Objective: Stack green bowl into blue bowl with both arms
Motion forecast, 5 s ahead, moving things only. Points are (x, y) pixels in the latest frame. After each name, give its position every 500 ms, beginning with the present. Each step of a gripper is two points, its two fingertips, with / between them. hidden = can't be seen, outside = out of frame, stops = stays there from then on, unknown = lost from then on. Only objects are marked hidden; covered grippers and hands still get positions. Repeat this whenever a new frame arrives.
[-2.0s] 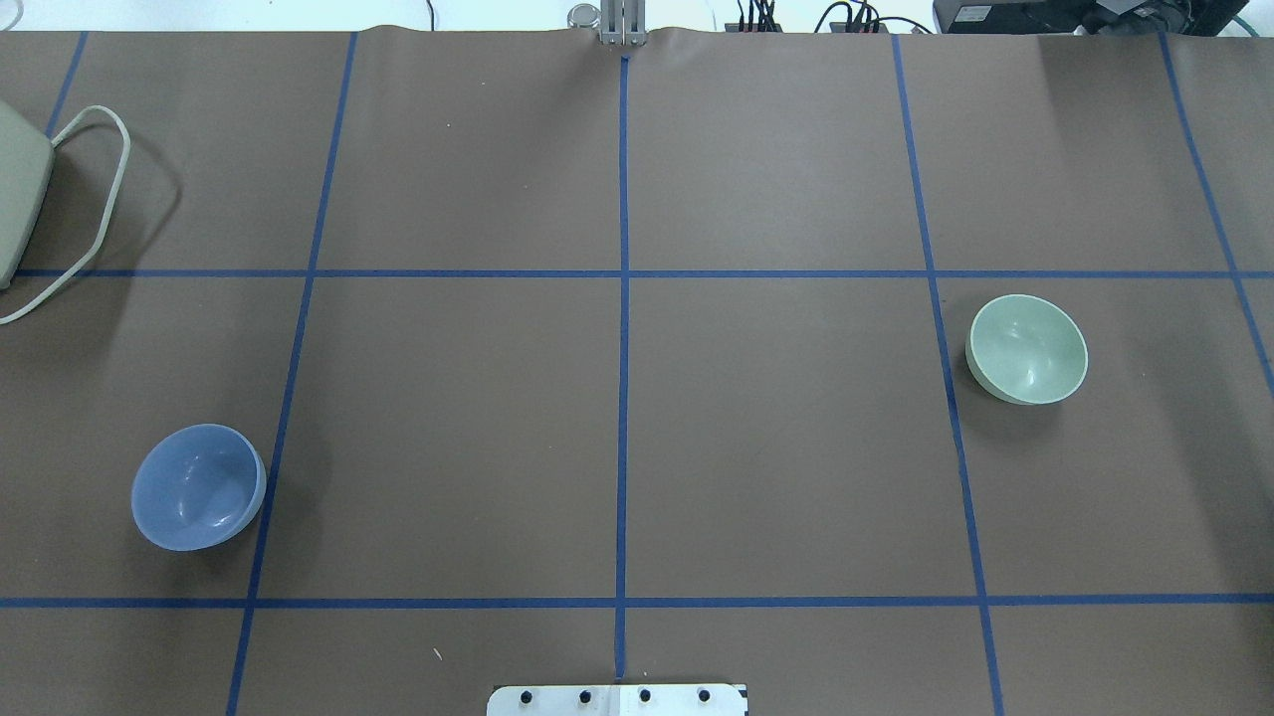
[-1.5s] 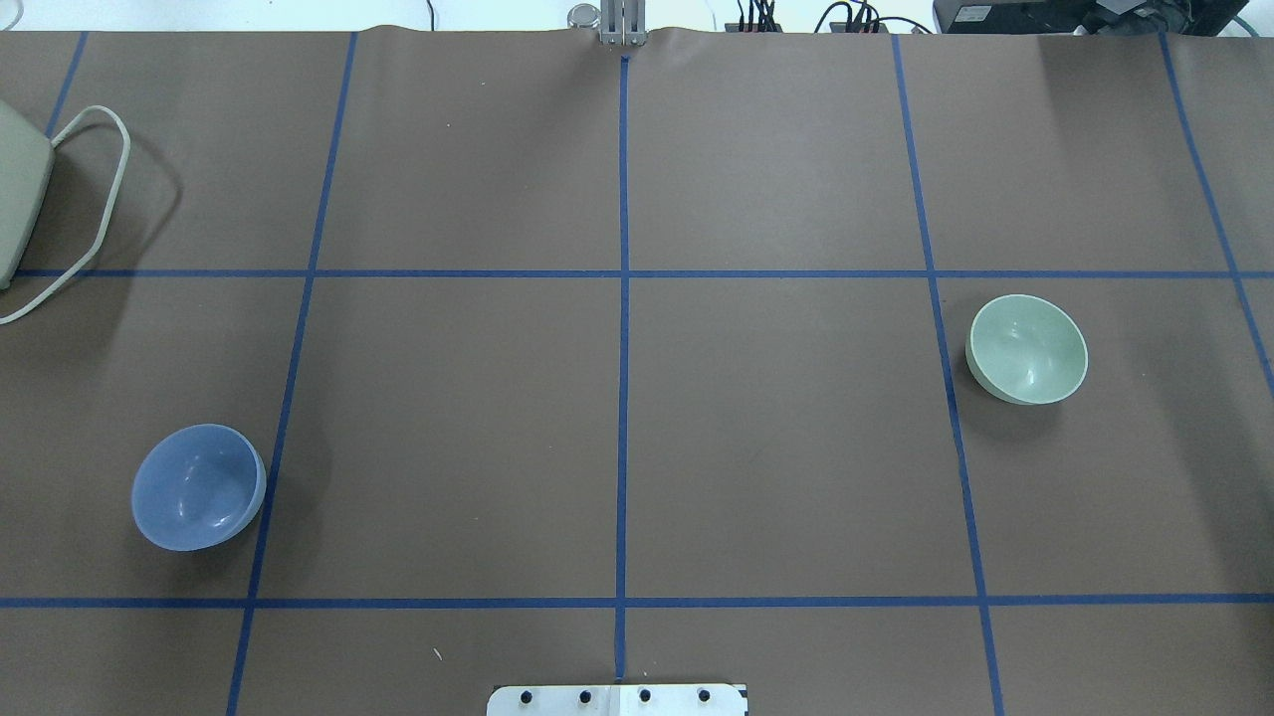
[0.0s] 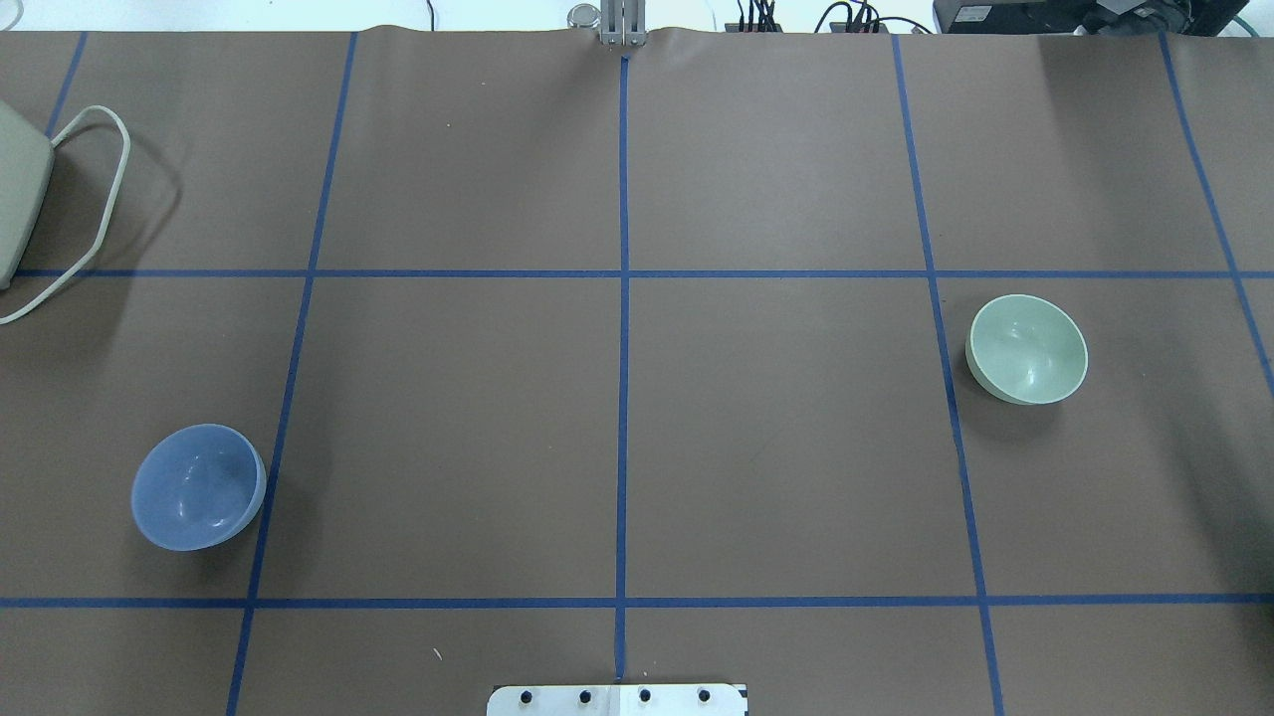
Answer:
blue bowl: (199, 487) (199, 487) (199, 487) (199, 487) (203, 483) (256, 456) (449, 370) (537, 368) (625, 366) stops
robot's left gripper: outside outside (59, 419)/(116, 439) (119, 446)/(171, 467) (169, 464)/(175, 467) (222, 434)/(225, 436) (404, 361)/(407, 361) (563, 352)/(566, 352) (583, 362)/(586, 363) (560, 340)/(591, 346) (465, 272)/(539, 290)
robot's right gripper: outside outside outside outside outside outside outside outside outside outside (1259, 261)/outside

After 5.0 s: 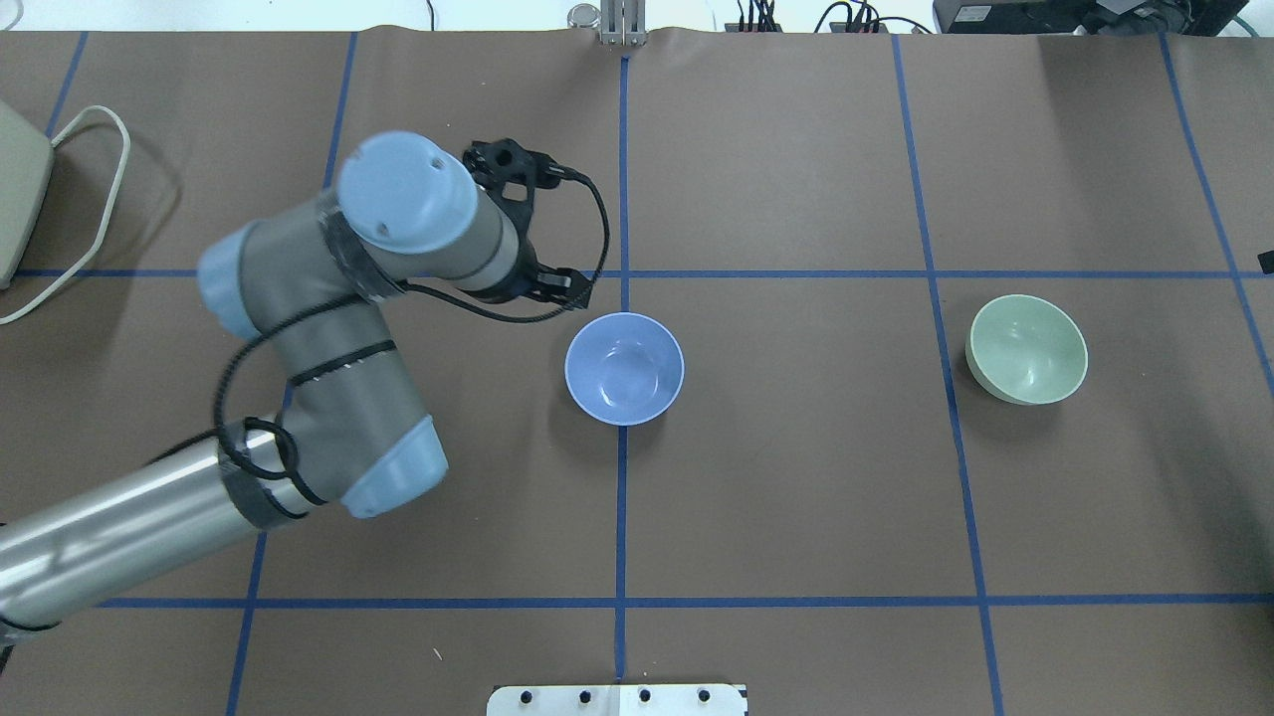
green bowl: (1027, 350) (1027, 350) (1027, 350) (1027, 350) (1027, 350) (1027, 350) (1012, 338) (926, 282) (724, 269) (624, 318) (617, 355)
robot's left gripper: (474, 275)/(548, 293) (222, 176)/(302, 208) outside outside outside outside outside outside outside outside outside
robot's right gripper: (1261, 261)/outside (1175, 276)/(1247, 271) (1135, 328)/(1211, 321) (1111, 355)/(1187, 342) (1066, 352)/(1129, 338) (1044, 335)/(1085, 326) (1058, 328)/(1062, 328) (973, 276)/(976, 275) (762, 266)/(765, 267) (670, 344)/(674, 345) (677, 370)/(680, 371)

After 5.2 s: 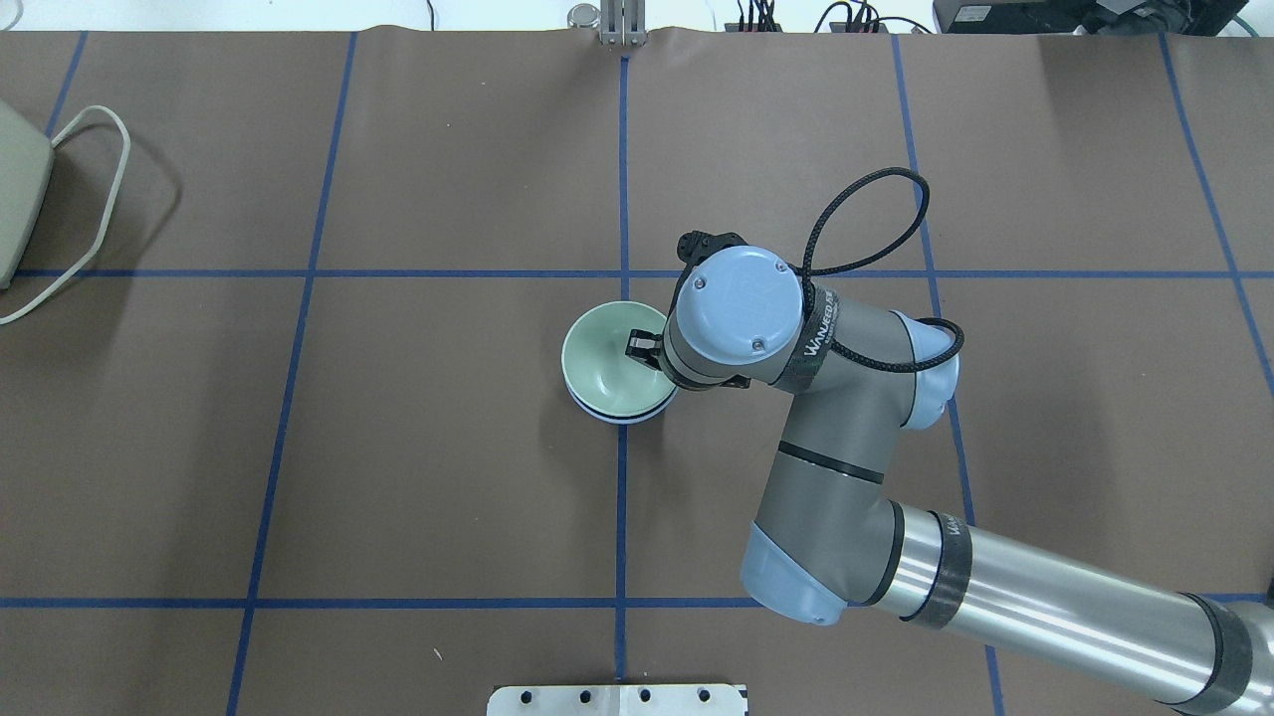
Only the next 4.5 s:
robot's right gripper: (680, 372)/(683, 373) (680, 373)/(684, 374) (671, 331)/(719, 344) (803, 198)/(882, 208) (1069, 151)/(1148, 141) outside outside outside stops

